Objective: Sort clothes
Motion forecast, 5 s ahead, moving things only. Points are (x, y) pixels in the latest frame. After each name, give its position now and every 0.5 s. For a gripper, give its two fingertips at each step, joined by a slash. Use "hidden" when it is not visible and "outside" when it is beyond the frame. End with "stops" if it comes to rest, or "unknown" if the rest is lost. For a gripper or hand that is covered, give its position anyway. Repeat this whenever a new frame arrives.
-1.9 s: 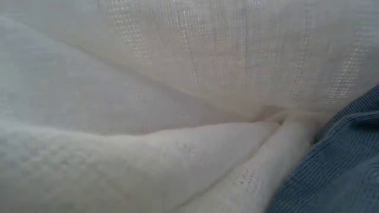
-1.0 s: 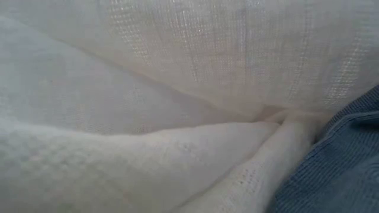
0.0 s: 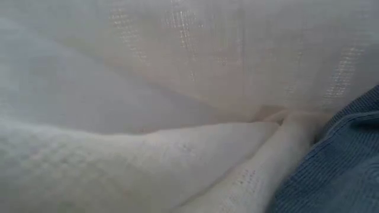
white shirt: (172, 98) (172, 95) (180, 66) (148, 67) (110, 72) (95, 74) (95, 74) (105, 70) (144, 81) (137, 79) (135, 71)
robot's right gripper: outside outside outside outside outside (189, 9)/(192, 28) (148, 29)/(159, 55) outside outside outside outside

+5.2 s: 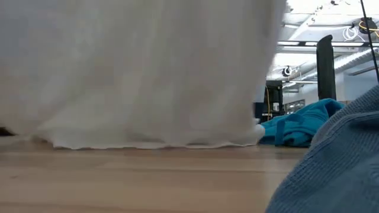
white shirt: (136, 68) (164, 91) (172, 106) (172, 116) (170, 117) (169, 118) (171, 112) (173, 106) (175, 101) (175, 105) (175, 109)
robot's left gripper: outside outside outside (62, 41)/(62, 40) (69, 33)/(69, 33) (86, 52)/(86, 51) (125, 70)/(125, 69) (102, 54)/(100, 46) (74, 19)/(69, 7) (15, 78)/(13, 73) (28, 127)/(25, 120)
robot's right gripper: outside outside (218, 15)/(218, 15) (230, 107)/(230, 107) (235, 152)/(231, 145) (250, 108)/(250, 108) (232, 32)/(232, 32) (178, 35)/(178, 35) (170, 26)/(170, 26) (171, 30)/(171, 30) (186, 46)/(186, 46)

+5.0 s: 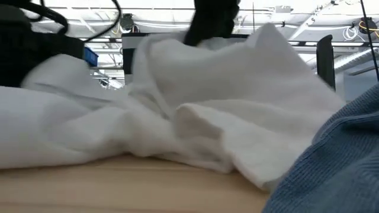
white shirt: (175, 109) (225, 109) (222, 104) (166, 115) (159, 126) (177, 128) (198, 125) (203, 117) (210, 82) (200, 44) (184, 9)
robot's left gripper: (34, 131)/(31, 124) (163, 100)/(165, 89) (137, 21)/(134, 5) outside (120, 6)/outside (120, 7)/outside (120, 10)/outside (124, 15)/(123, 6) (116, 36)/(117, 30) stops
robot's right gripper: (189, 49)/(189, 49) (228, 61)/(228, 61) (209, 40)/(209, 40) (157, 20)/(163, 34) (95, 70)/(124, 94) (114, 159)/(140, 152) (161, 170)/(174, 159) (166, 149)/(168, 148) (185, 7)/(186, 10) outside outside

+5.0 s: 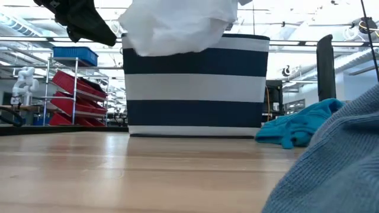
white shirt: (184, 9) (200, 3) (201, 18) (185, 31) (193, 41) (201, 52) hidden hidden hidden hidden hidden
robot's left gripper: (116, 37)/(116, 32) (116, 37)/(116, 32) (117, 38)/(118, 34) (117, 38)/(118, 34) (117, 38)/(118, 34) (120, 35)/(120, 30) (124, 28)/(124, 24) (124, 29)/(124, 24) (124, 28)/(124, 24) (124, 28)/(124, 23) (126, 25)/(126, 19)
robot's right gripper: outside outside outside (184, 3)/(186, 5) (206, 44)/(206, 45) (205, 64)/(206, 64) (199, 93)/(200, 93) (200, 83)/(204, 83) (200, 56)/(205, 58) (219, 19)/(222, 25) (231, 24)/(233, 32)

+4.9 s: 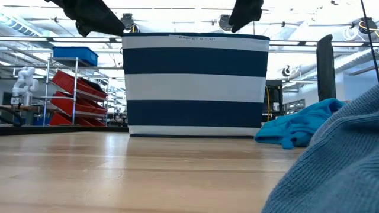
navy and white striped basket: (195, 85) (193, 86) (191, 86) (189, 86) (181, 87) (185, 86) stops
robot's left gripper: (125, 26)/(125, 21) (126, 24)/(126, 18) (126, 24)/(126, 18) (126, 24)/(126, 18) (125, 25)/(125, 19) (127, 30)/(127, 25) (129, 28)/(130, 22) (136, 13)/(136, 6) stops
robot's right gripper: (232, 24)/(233, 32) (222, 38)/(224, 43) (217, 34)/(218, 40) (207, 48)/(209, 52) (194, 69)/(198, 77) (201, 51)/(207, 62) (192, 59)/(203, 67) (184, 115)/(197, 120) (177, 91)/(189, 99) (189, 18)/(197, 30) outside

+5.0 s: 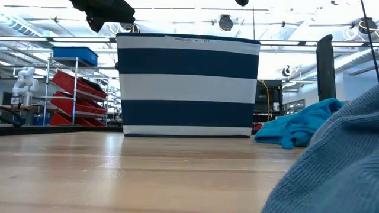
robot's left gripper: (136, 13)/(136, 6) (136, 13)/(136, 6) (136, 13)/(136, 6) (137, 13)/(136, 6) (137, 12)/(137, 5) (139, 29)/(136, 21) (135, 30)/(130, 21) (185, 27)/(183, 15) (243, 31)/(248, 19) (255, 19)/(262, 7) (245, 27)/(252, 18)
robot's right gripper: outside outside outside outside outside/(305, 12) (307, 47)/(291, 49) (313, 72)/(301, 72) (355, 61)/(333, 65) outside/(354, 48) outside/(350, 45) outside/(346, 32)

